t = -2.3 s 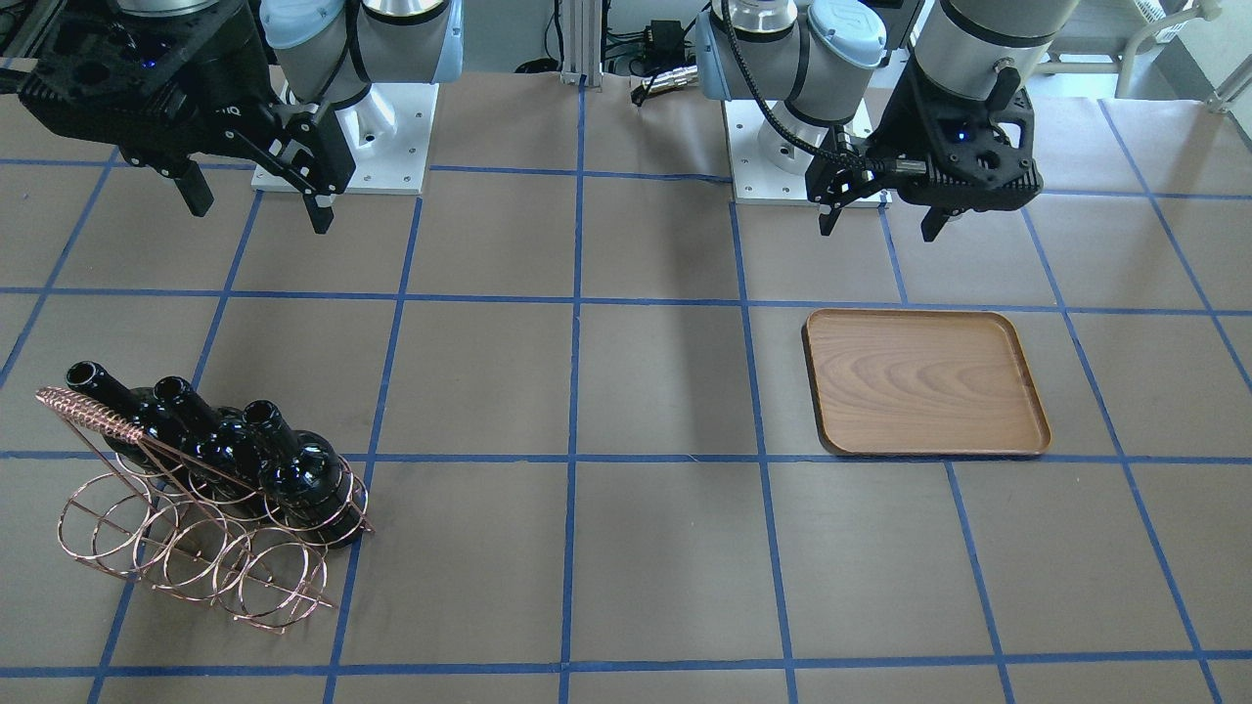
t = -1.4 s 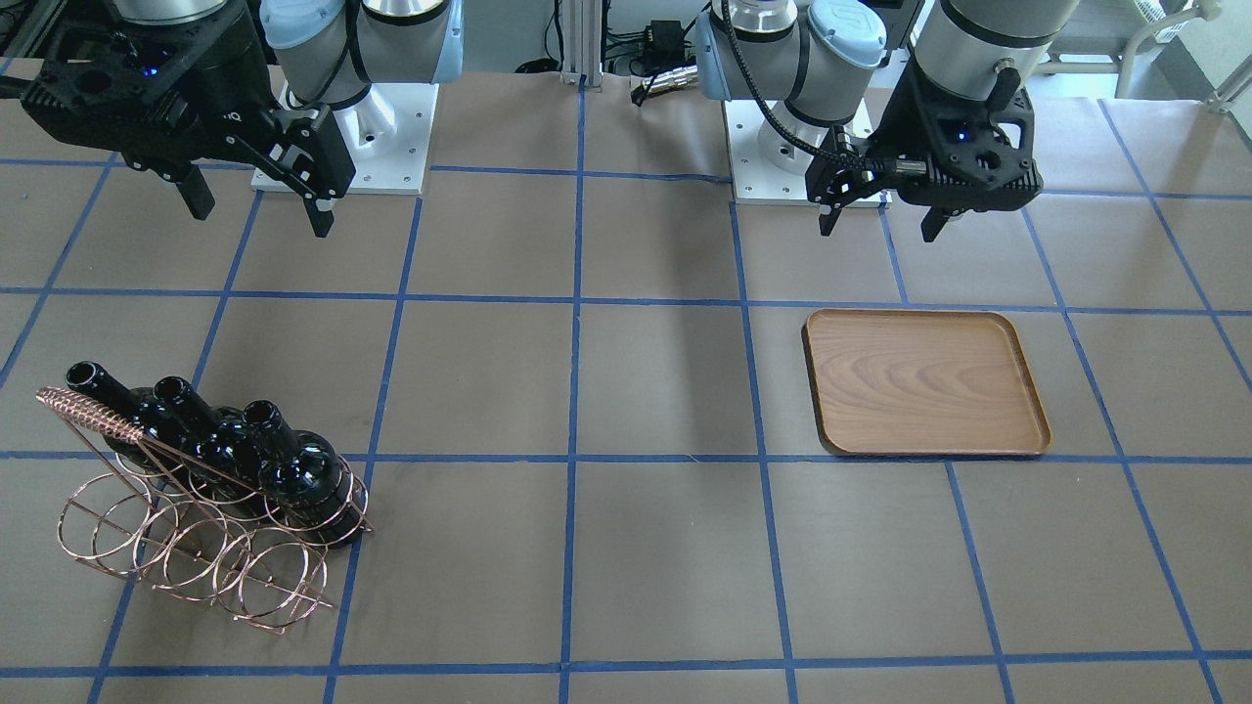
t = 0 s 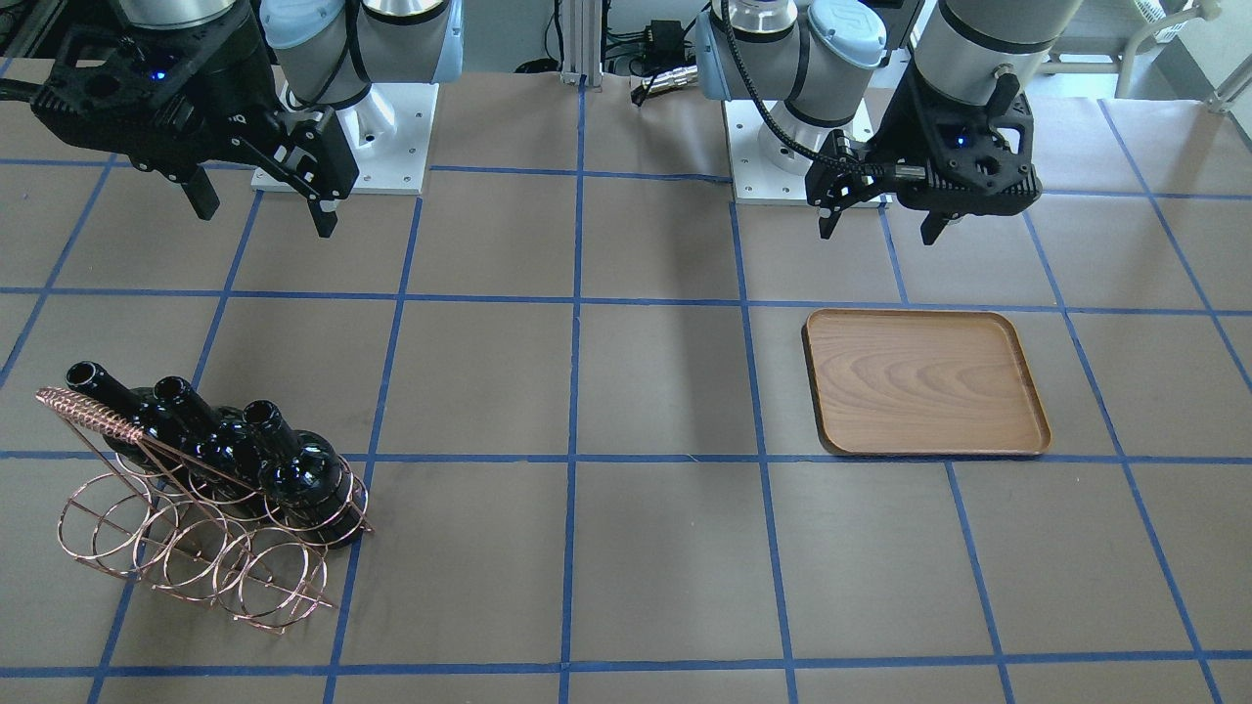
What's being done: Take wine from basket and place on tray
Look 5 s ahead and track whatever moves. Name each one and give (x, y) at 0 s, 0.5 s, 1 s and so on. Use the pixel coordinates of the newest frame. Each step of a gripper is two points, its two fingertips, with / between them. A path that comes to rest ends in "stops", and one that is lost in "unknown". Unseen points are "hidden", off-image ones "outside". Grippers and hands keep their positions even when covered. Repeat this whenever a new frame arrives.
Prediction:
dark wine bottle: (223, 448) (223, 448) (223, 448) (223, 448) (223, 448) (223, 448) (223, 448) (223, 448) (223, 448) (223, 448) (208, 421)
robot's right gripper: (327, 238)/(220, 221) (328, 239)/(221, 224) (328, 241)/(221, 225) (321, 248)/(214, 230) (283, 282)/(180, 263) (204, 366)/(119, 342) (198, 416)/(123, 392) (210, 432)/(140, 409) (215, 428)/(156, 410) (214, 427)/(169, 413) (208, 422)/(179, 414)

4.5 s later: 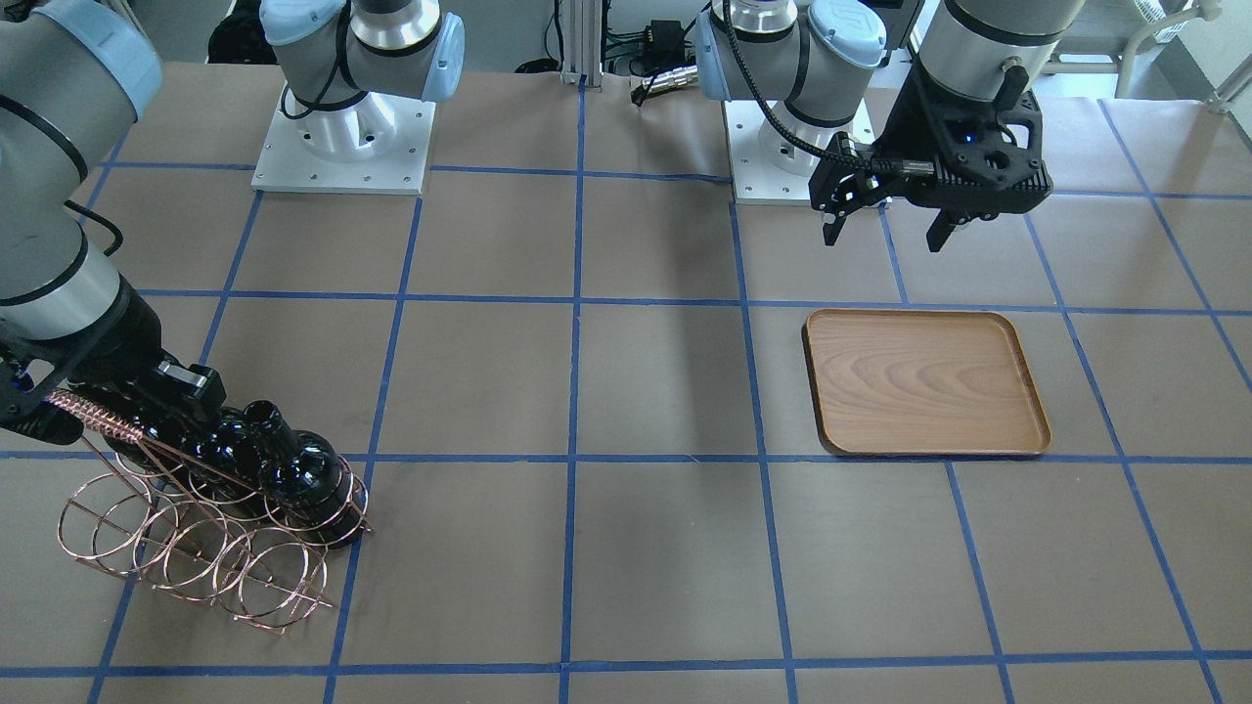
dark wine bottle: (223, 448) (208, 420) (205, 393) (331, 370) (457, 346) (575, 325) (601, 335) (627, 345) (642, 352) stops
robot's left gripper: (926, 246)/(831, 241) (929, 243)/(833, 238) (928, 240)/(832, 236) (931, 241)/(836, 235) (937, 241)/(842, 236) (964, 239)/(868, 236) (975, 236)/(879, 233) (973, 234)/(878, 232) (967, 239)/(873, 236) (963, 241)/(870, 238) (954, 242)/(862, 239)
robot's right gripper: (214, 427)/(170, 413) (208, 422)/(178, 413) (164, 346)/(130, 336) (247, 257)/(209, 247) (449, 248)/(416, 238) (590, 272)/(559, 262) (652, 300)/(624, 290) (662, 302)/(635, 292) (663, 307)/(635, 296) (682, 312)/(615, 288) (611, 326)/(523, 307)

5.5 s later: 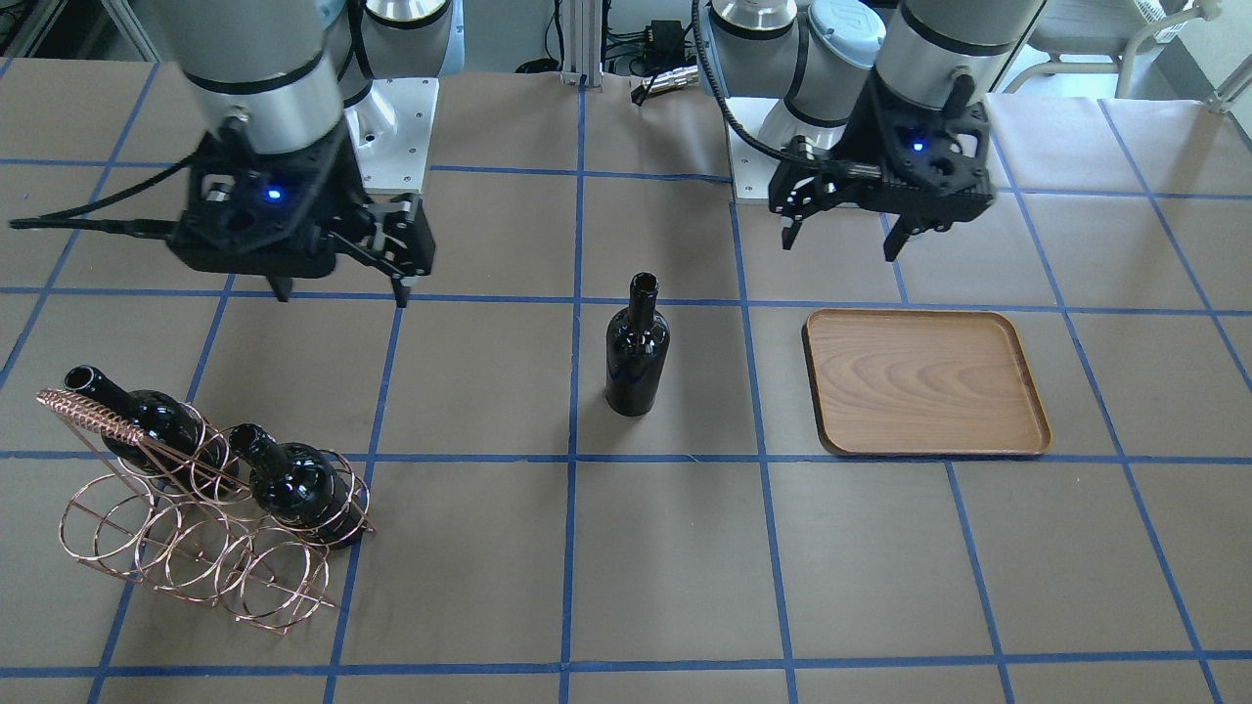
dark wine bottle: (636, 354) (636, 354) (636, 354) (636, 354) (636, 354) (636, 354) (644, 354) (734, 361) (858, 349) (929, 343) (948, 345)
robot's left gripper: (884, 255)/(791, 246) (741, 253)/(652, 235) (690, 290)/(607, 269) (683, 323)/(604, 300) (680, 329)/(612, 310) (671, 330)/(624, 315) (665, 326)/(638, 317) (751, 328)/(721, 321) (912, 315)/(881, 308) (1001, 305)/(971, 299) (1018, 314)/(990, 308)
robot's right gripper: (410, 306)/(304, 301) (314, 269)/(202, 264) (316, 271)/(206, 266) (315, 272)/(204, 267) stops

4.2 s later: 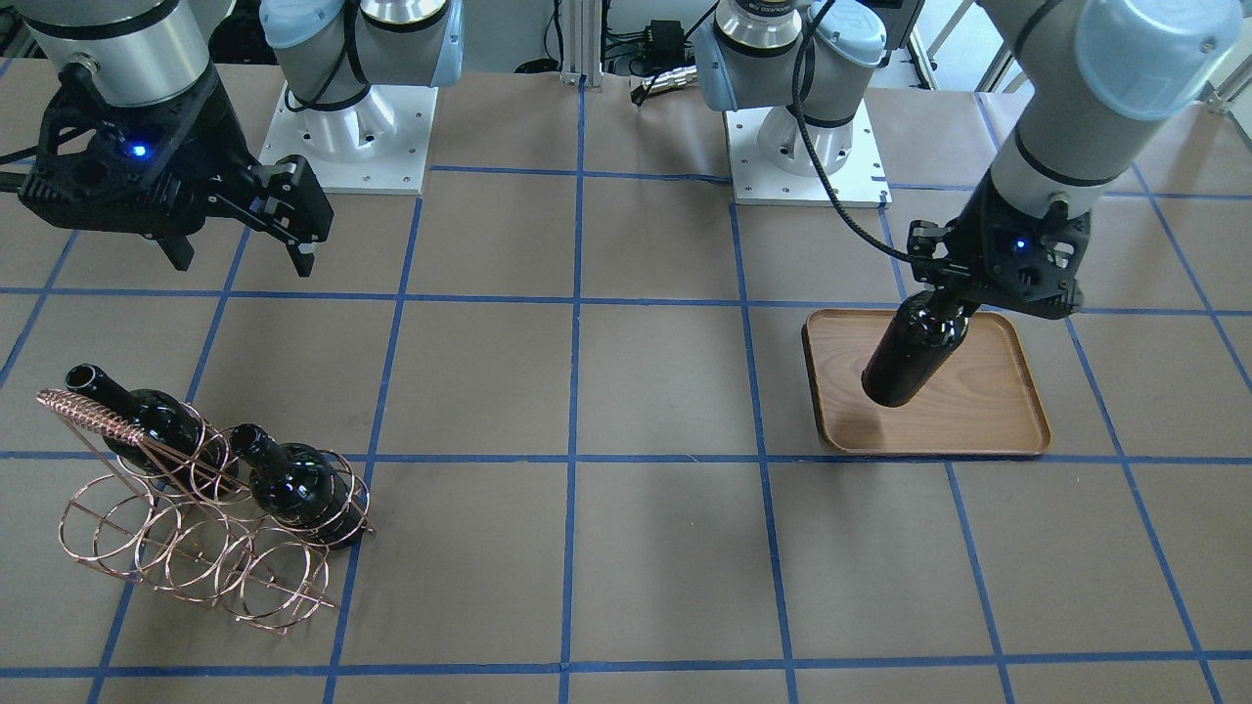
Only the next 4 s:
dark wine bottle: (919, 342) (938, 344) (957, 346) stops
robot's left gripper: (965, 308)/(934, 301) (1016, 308)/(987, 303) (1018, 316)/(990, 310) (1016, 323)/(989, 318) (1029, 326)/(982, 316) (1069, 276)/(979, 275) (1009, 246)/(910, 247) (892, 234)/(796, 226) (878, 232)/(782, 222)

